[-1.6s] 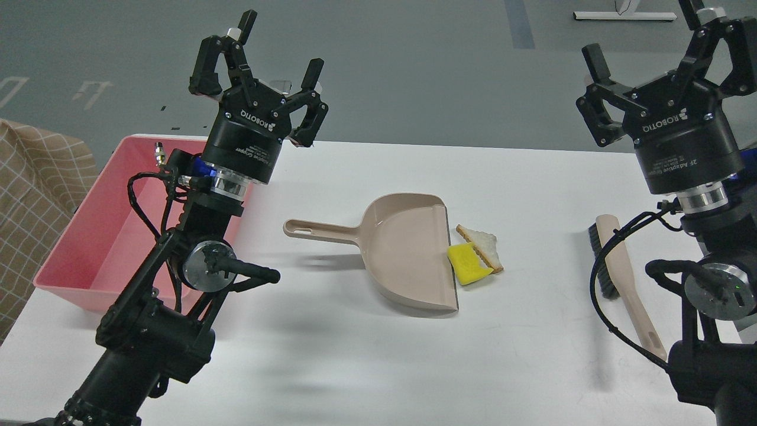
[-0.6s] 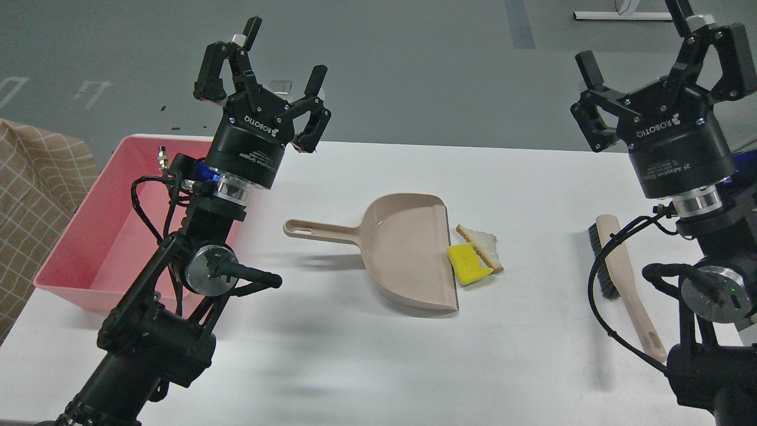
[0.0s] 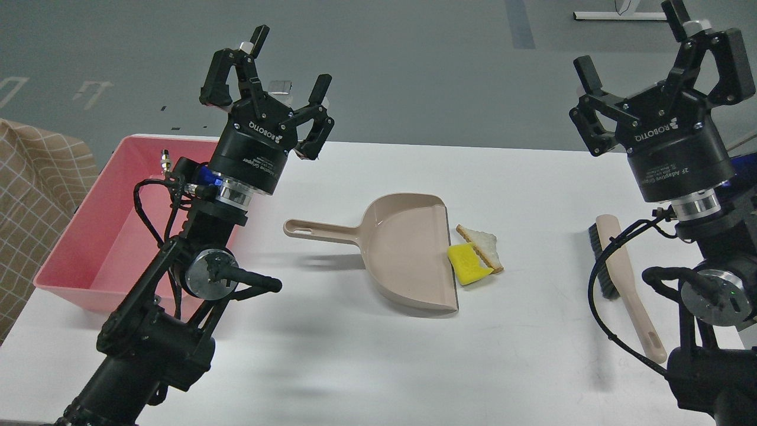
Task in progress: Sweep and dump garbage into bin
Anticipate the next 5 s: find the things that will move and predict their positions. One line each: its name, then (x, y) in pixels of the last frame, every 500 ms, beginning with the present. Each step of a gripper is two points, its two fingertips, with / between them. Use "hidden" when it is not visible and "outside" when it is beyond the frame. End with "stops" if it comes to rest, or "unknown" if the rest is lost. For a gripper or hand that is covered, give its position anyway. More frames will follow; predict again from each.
robot's left gripper: (266, 27)/(326, 72) (267, 27)/(326, 72) (274, 65)/(312, 108) (238, 183)/(262, 213) (280, 210)/(300, 237) (292, 235)/(294, 261) (312, 237)/(312, 265) (320, 236)/(316, 264) (329, 223)/(323, 250) (334, 211)/(326, 239) (331, 211)/(323, 232)
robot's right gripper: (673, 1)/(587, 54) (673, 3)/(586, 56) (674, 9)/(589, 60) (674, 26)/(592, 74) (670, 32)/(591, 80) (670, 36)/(592, 83) (668, 42)/(592, 88) (672, 46)/(596, 92) stops

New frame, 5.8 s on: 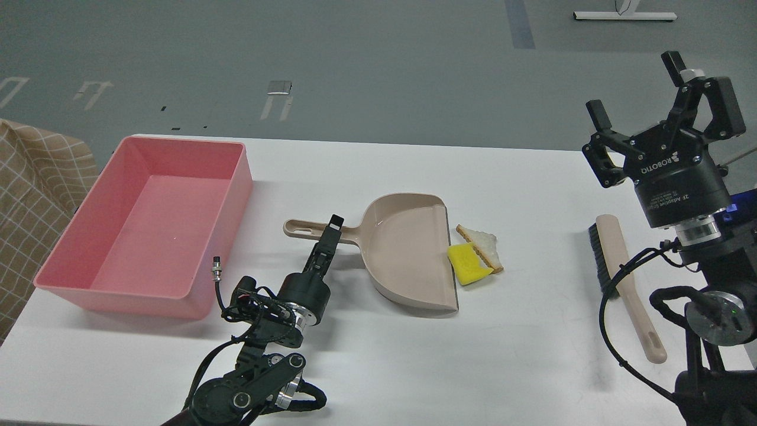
robot's left gripper: (341, 216)/(333, 232) (340, 217)/(334, 231) (341, 215)/(334, 229) (344, 210)/(338, 223) (360, 224)/(356, 231) (360, 223)/(356, 230) (360, 223)/(356, 230) (361, 219)/(356, 226) stops
robot's right gripper: (671, 54)/(598, 98) (674, 60)/(604, 106) outside/(715, 93) outside outside outside (713, 220)/(755, 233) (646, 255)/(693, 249) (611, 286)/(652, 280) (611, 292)/(653, 288) (615, 291)/(657, 288)

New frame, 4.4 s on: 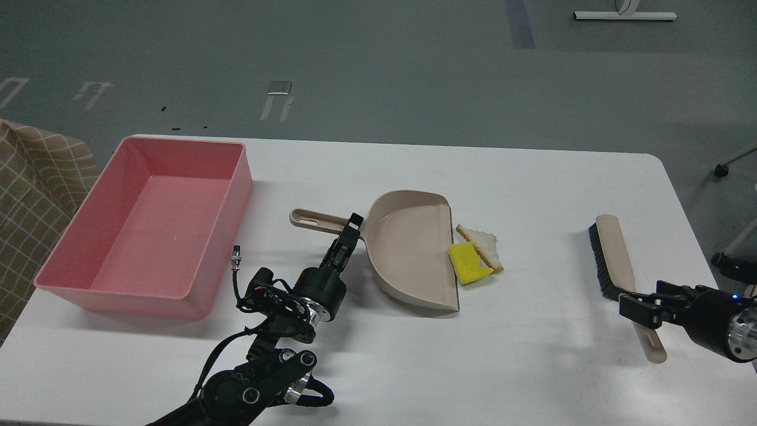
beige hand brush: (623, 280) (623, 280) (623, 280) (623, 280) (622, 280) (621, 280) (621, 280) (621, 280) (614, 280) (609, 279) (597, 277)
robot's right gripper: (611, 292)/(652, 288) (614, 291)/(655, 287) (620, 298)/(660, 296) (604, 297)/(642, 296) (611, 294)/(632, 294) (610, 294)/(630, 293) (610, 295)/(631, 295) (608, 297)/(633, 296) (608, 297)/(626, 297) (606, 300)/(616, 300) (601, 295)/(609, 295)

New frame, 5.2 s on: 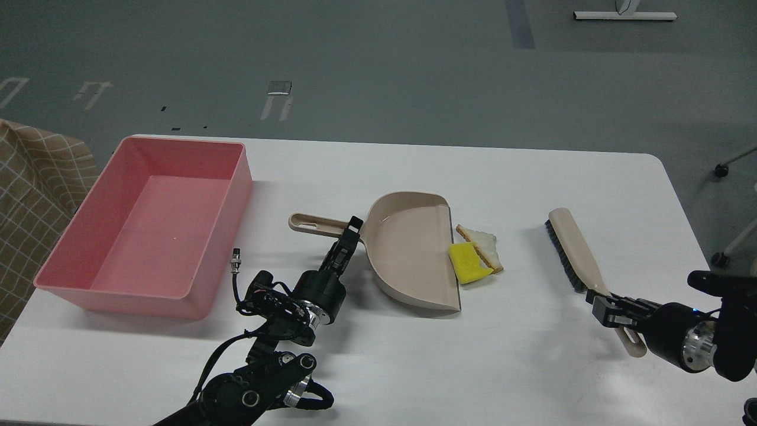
beige hand brush: (589, 276) (566, 283) (541, 277) (523, 269) (515, 266) (504, 267) (471, 265) (463, 262) (453, 262) (445, 248) (461, 216)
yellow sponge piece: (468, 264) (468, 264) (468, 264) (468, 263) (467, 263) (463, 261) (438, 252) (429, 250) (418, 252) (400, 266) (400, 266)
bread slice piece: (483, 247) (483, 247) (483, 247) (482, 247) (480, 246) (475, 244) (453, 238) (442, 236) (430, 235) (413, 244) (414, 244)
robot's right gripper: (588, 295)/(596, 296) (560, 309)/(567, 310) (537, 295)/(544, 297) (522, 286)/(530, 287) (515, 285)/(522, 286) (501, 287)/(509, 289) (464, 285)/(472, 288) (458, 280)/(466, 282) (447, 281)/(454, 284) (441, 268)/(448, 270) (457, 235)/(464, 238)

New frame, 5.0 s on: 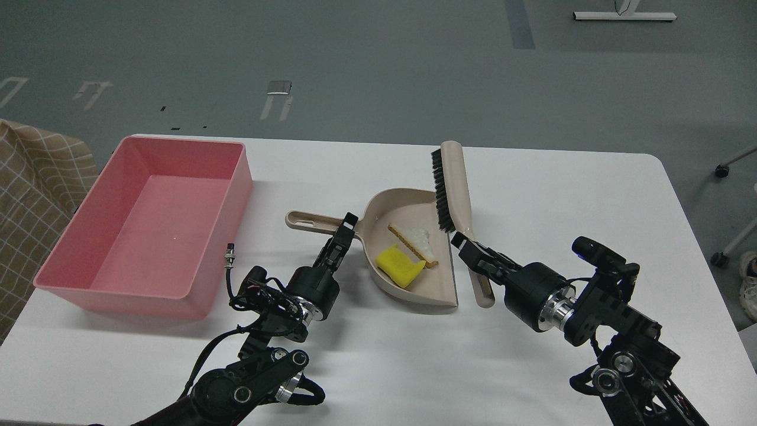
beige dustpan: (399, 243) (398, 241) (396, 240) (395, 236) (395, 226) (391, 200) (373, 165) (348, 150) (310, 142) (270, 148) (226, 144)
beige hand brush: (459, 215) (512, 223) (557, 253) (573, 253) stops
yellow sponge piece: (400, 266) (398, 266) (397, 265) (396, 259) (398, 250) (395, 223) (377, 189) (352, 177) (315, 169) (274, 176) (227, 175)
bread slice piece: (414, 244) (413, 243) (413, 241) (411, 237) (413, 227) (409, 202) (392, 166) (370, 154) (337, 145) (300, 151) (258, 149)
robot's left gripper: (355, 215)/(351, 221) (354, 215)/(350, 220) (354, 213)/(350, 219) (354, 209)/(350, 214) (352, 201)/(351, 203) (343, 171)/(342, 174) (326, 135)/(325, 138) (295, 121)/(294, 125) (257, 102)/(257, 106) (219, 117)/(219, 121) (170, 106)/(172, 111)
robot's right gripper: (455, 236)/(462, 239) (508, 239)/(514, 243) (550, 273)/(557, 278) (572, 268)/(578, 273) stops

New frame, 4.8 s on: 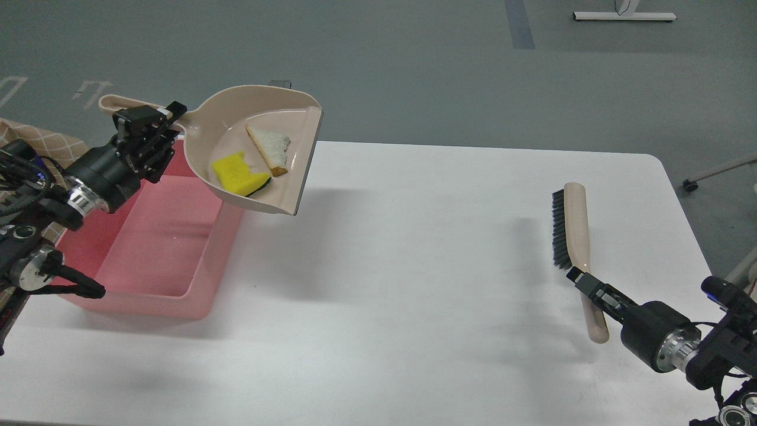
beige dustpan: (239, 144) (198, 143) (156, 145) (118, 162) (95, 167) (87, 152) (63, 133) (76, 71) (165, 66) (273, 93) (342, 145)
beige hand brush: (577, 254) (577, 255) (576, 254) (574, 252) (575, 253) (576, 253) (578, 253) (579, 251) (580, 243) stops
yellow sponge piece: (240, 175) (198, 175) (159, 177) (124, 193) (117, 197) (164, 224) (145, 265) stops
bread slice piece: (271, 149) (229, 149) (189, 151) (150, 169) (126, 171) (135, 165) (208, 194) (214, 198) stops
robot's left gripper: (184, 108)/(186, 113) (138, 108)/(140, 113) (94, 113)/(96, 119) (55, 134)/(56, 139) (38, 122)/(38, 127) (25, 93)/(23, 97) (17, 74)/(16, 74) outside (91, 11)/(91, 11) (214, 54)/(214, 54) (308, 119)/(308, 119)
robot's right gripper: (571, 271)/(578, 277) (570, 271)/(577, 277) (569, 269)/(577, 275) (566, 268)/(574, 274) (567, 269)/(575, 276) (568, 267)/(576, 273) (570, 269)/(578, 275) (571, 266)/(579, 272) (571, 259)/(579, 265) stops

